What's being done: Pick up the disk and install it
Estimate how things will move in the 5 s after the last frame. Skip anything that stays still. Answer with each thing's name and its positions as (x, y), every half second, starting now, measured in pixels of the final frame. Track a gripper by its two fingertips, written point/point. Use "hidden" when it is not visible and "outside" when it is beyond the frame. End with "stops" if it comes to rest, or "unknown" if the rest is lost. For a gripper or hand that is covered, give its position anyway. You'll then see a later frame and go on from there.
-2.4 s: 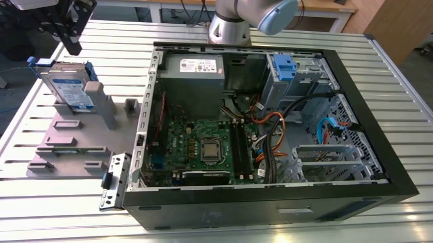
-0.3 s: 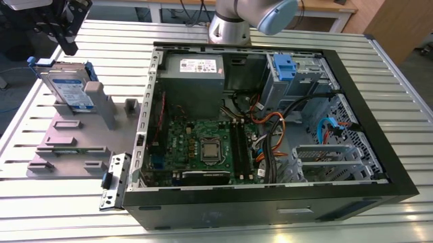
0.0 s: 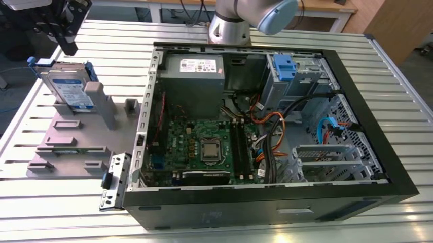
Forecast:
gripper: (81, 64)/(81, 64) (81, 64)/(80, 64) (80, 64)/(80, 64) (80, 64)/(79, 64) (79, 64)/(79, 64) (73, 66)/(72, 66) stops

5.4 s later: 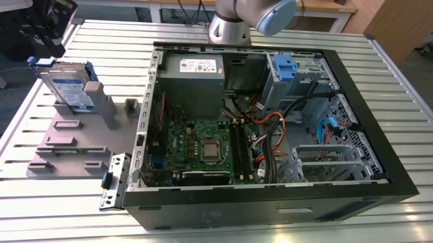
gripper: (69, 67)/(69, 67) (68, 67)/(68, 67) (67, 67)/(67, 67) (67, 67)/(66, 67) (66, 67)/(66, 67) (63, 69)/(63, 69) (62, 69)/(62, 69) stops

